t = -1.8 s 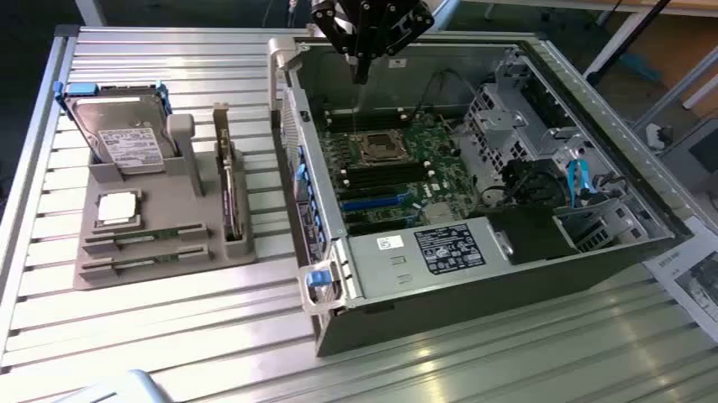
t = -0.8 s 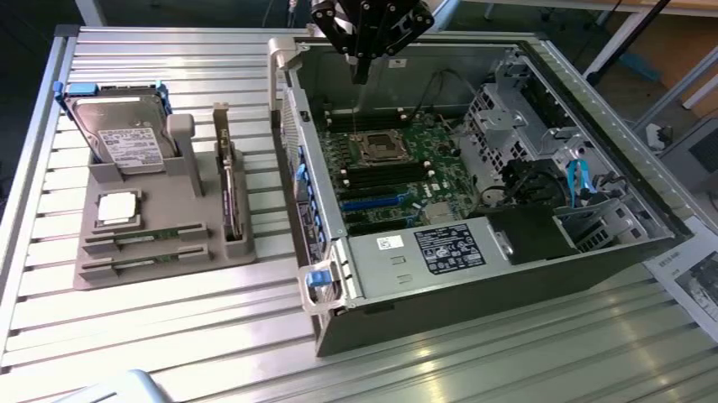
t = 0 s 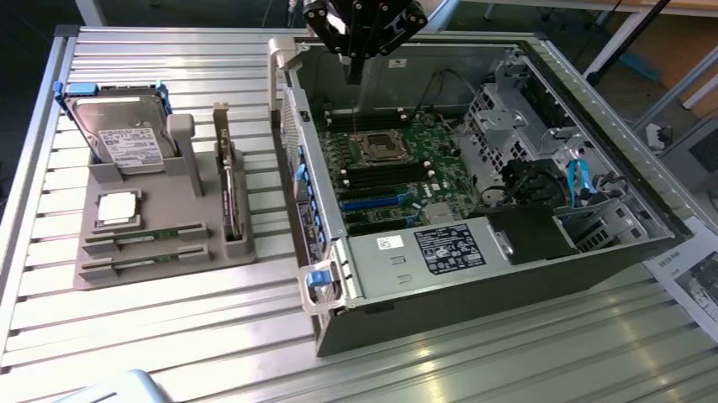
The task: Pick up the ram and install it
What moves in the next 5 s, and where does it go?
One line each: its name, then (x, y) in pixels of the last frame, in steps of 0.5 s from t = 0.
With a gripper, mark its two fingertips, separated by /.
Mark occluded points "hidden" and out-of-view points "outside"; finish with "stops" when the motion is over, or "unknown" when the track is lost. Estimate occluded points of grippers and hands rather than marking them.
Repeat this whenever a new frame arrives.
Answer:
black robot gripper: (350, 83)/(357, 83) (344, 83)/(350, 83) (337, 83)/(344, 83) (331, 84)/(337, 84) (324, 84)/(331, 84) (315, 84)/(322, 84) (306, 85)/(313, 85) (297, 85)/(304, 85) (288, 86)/(295, 86) (279, 86)/(287, 86) (270, 86)/(278, 86)

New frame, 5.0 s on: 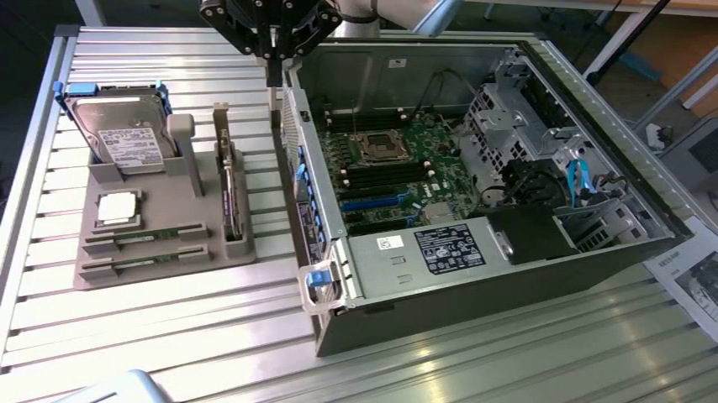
black robot gripper: (270, 86)/(278, 86) (257, 87)/(265, 87) (244, 87)/(252, 87) (230, 87)/(238, 87) (213, 88)/(221, 88) (195, 88)/(203, 88) (175, 89)/(183, 89) (157, 90)/(165, 90) (142, 91)/(150, 91) (126, 92)/(135, 92) (123, 92)/(132, 92)

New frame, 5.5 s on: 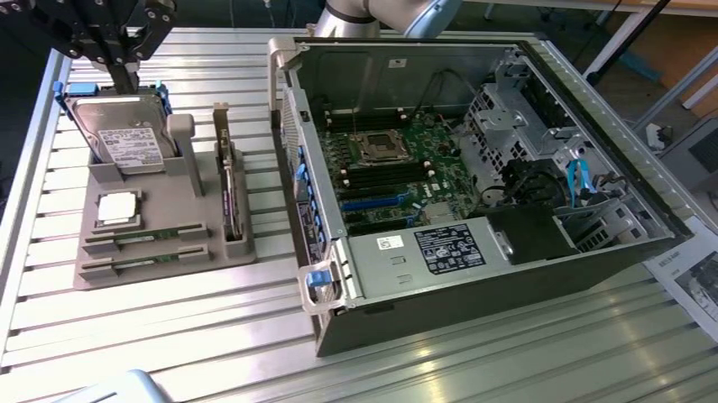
black robot gripper: (123, 93)/(132, 93) (122, 102)/(132, 102) (121, 110)/(131, 109) (120, 118)/(130, 116) stops

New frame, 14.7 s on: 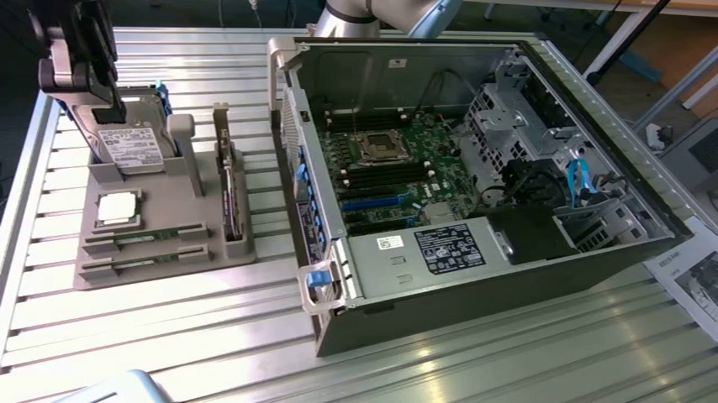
black robot gripper: (111, 122)/(112, 118) (111, 123)/(112, 118) (111, 123)/(112, 119) (114, 130)/(115, 126) (116, 137)/(117, 133) (119, 144)/(120, 140) (123, 154)/(124, 149) (125, 161)/(126, 156) (127, 166)/(127, 162) (129, 170)/(129, 166) (130, 174)/(130, 169)

